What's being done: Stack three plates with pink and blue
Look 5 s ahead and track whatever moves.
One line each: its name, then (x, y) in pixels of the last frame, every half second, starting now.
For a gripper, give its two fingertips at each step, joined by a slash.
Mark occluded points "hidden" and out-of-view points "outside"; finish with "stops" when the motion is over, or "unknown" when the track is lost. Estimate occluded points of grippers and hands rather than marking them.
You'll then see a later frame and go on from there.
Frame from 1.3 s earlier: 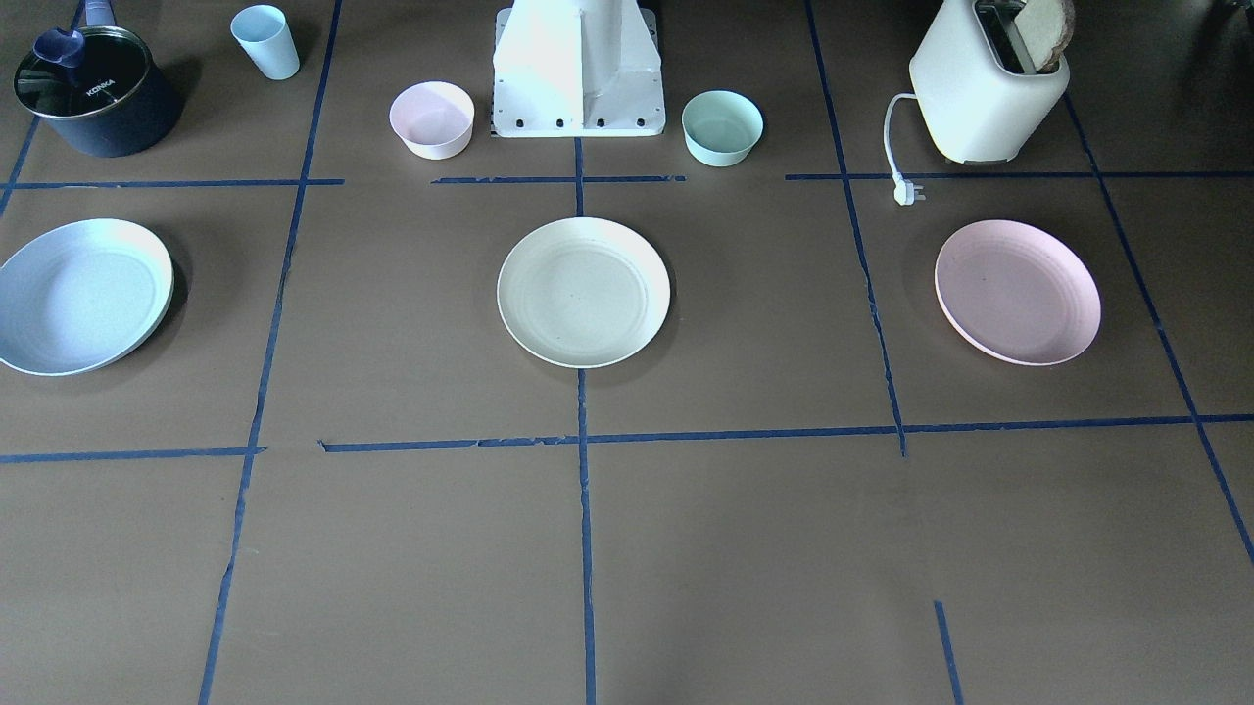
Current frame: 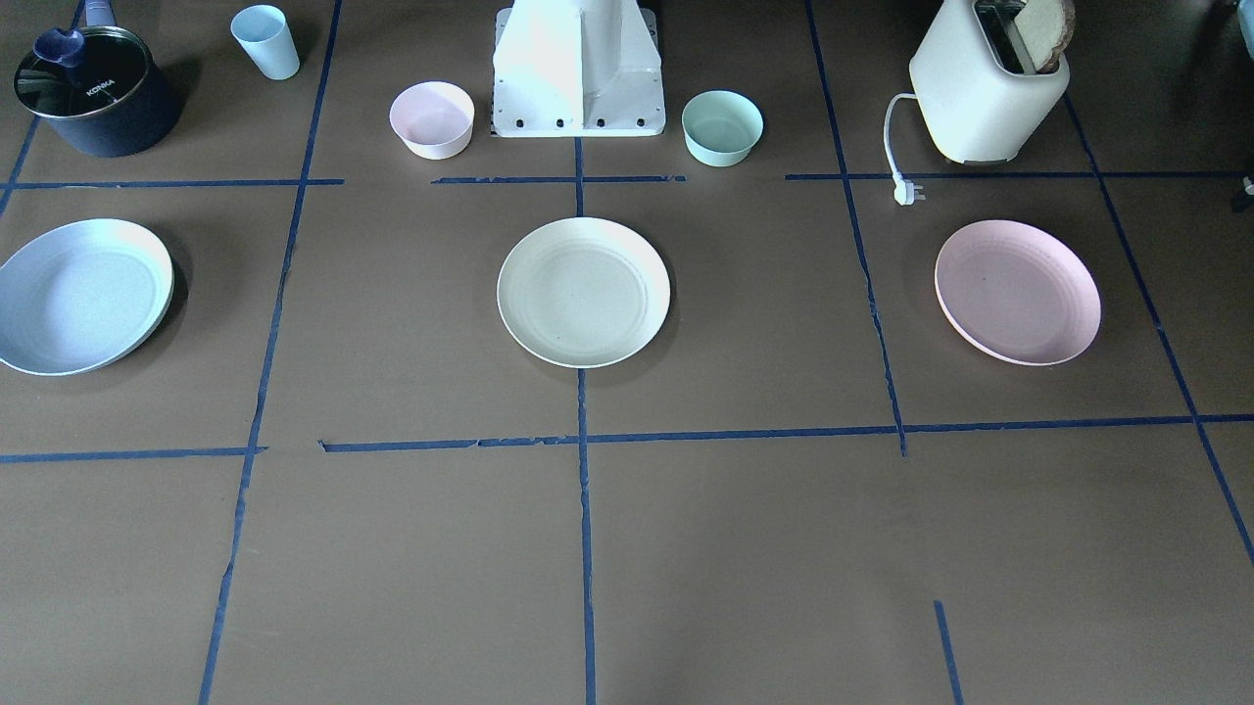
pink plate: (1017, 292) (1017, 292) (1017, 292) (1017, 292) (923, 303) (820, 315) (718, 327) (616, 289) (586, 279) stops
robot's left gripper: outside/(1230, 212) (1184, 279)/(1124, 267) (1122, 301)/(1067, 297) (1094, 306)/(1054, 302) (1054, 295)/(1048, 294) (1005, 315)/(1002, 314) (819, 331)/(816, 330) (682, 294)/(679, 293) (678, 283)/(646, 275) (820, 322)/(762, 304) (1038, 342)/(976, 319)

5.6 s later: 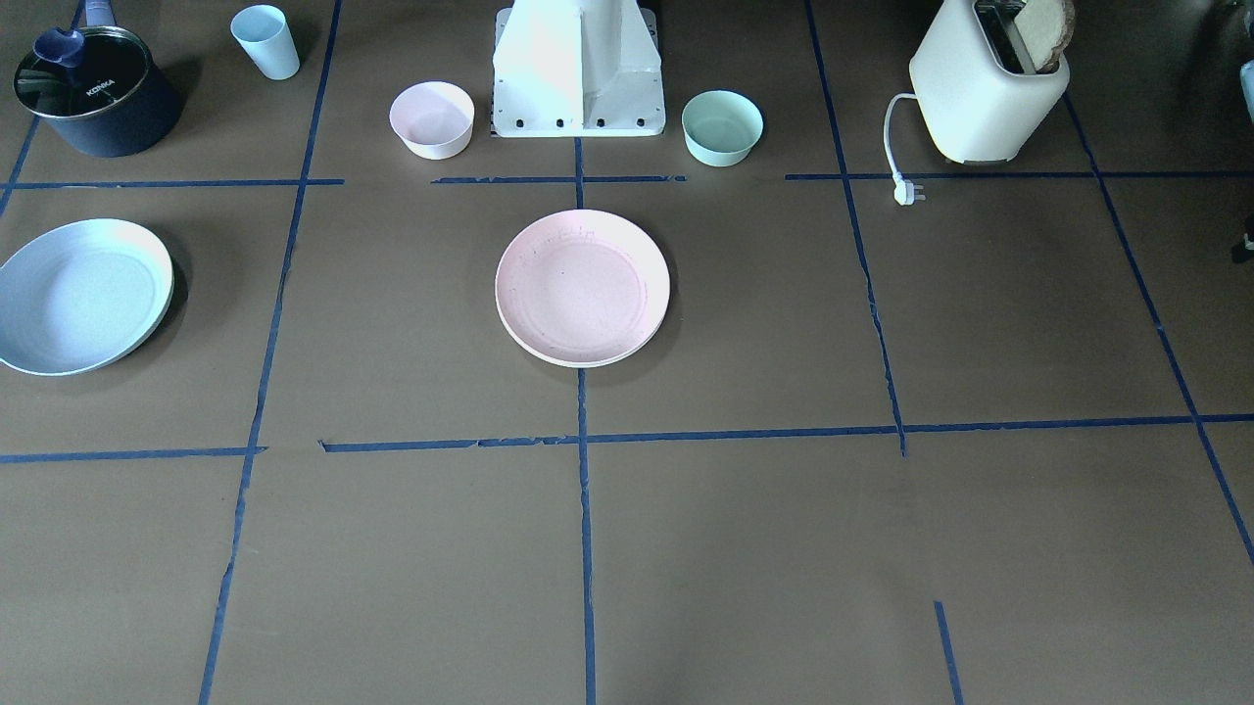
light blue plate: (80, 296) (80, 296) (80, 296) (83, 296) (89, 297) (180, 292) (293, 285) (397, 280) (479, 282) (560, 284) (580, 284)
robot's left gripper: outside/(1219, 266) outside stops
robot's right gripper: outside outside outside outside outside outside (88, 287)/(86, 288) (333, 282)/(330, 282) (470, 270)/(466, 270) (492, 266)/(477, 267) (437, 290)/(369, 293)

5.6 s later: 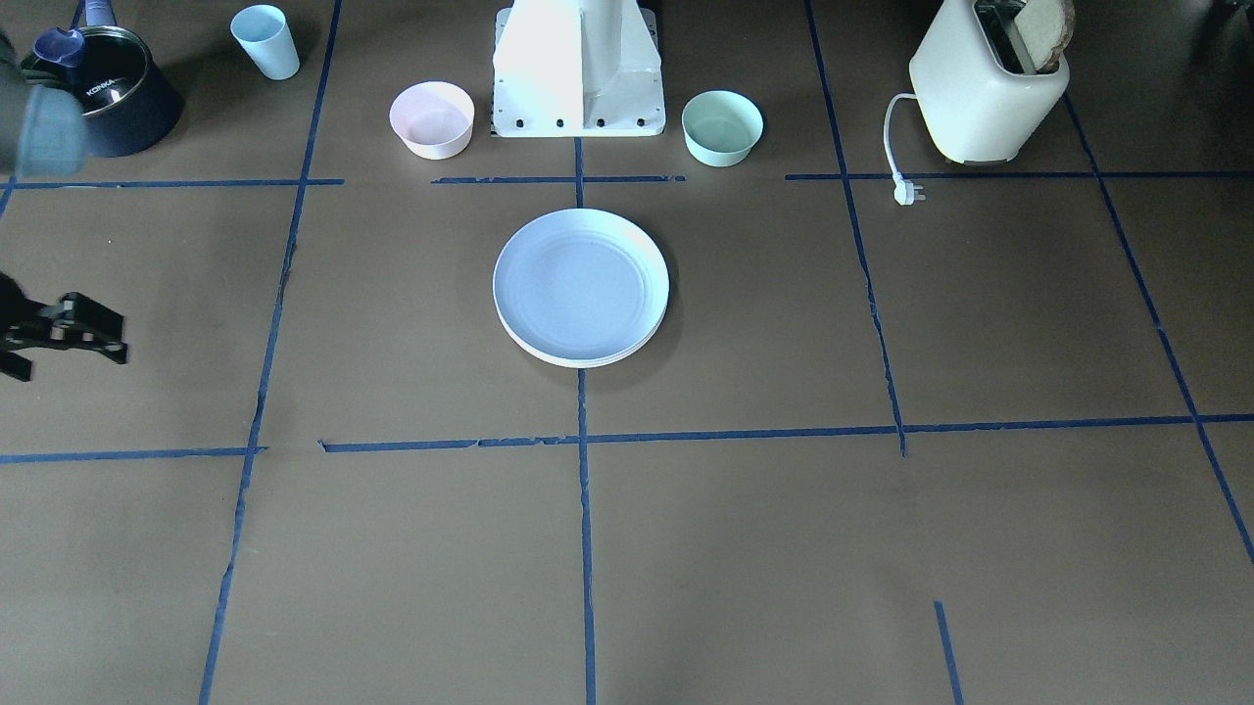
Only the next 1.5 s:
robot's right gripper: (92, 358)/outside outside outside outside

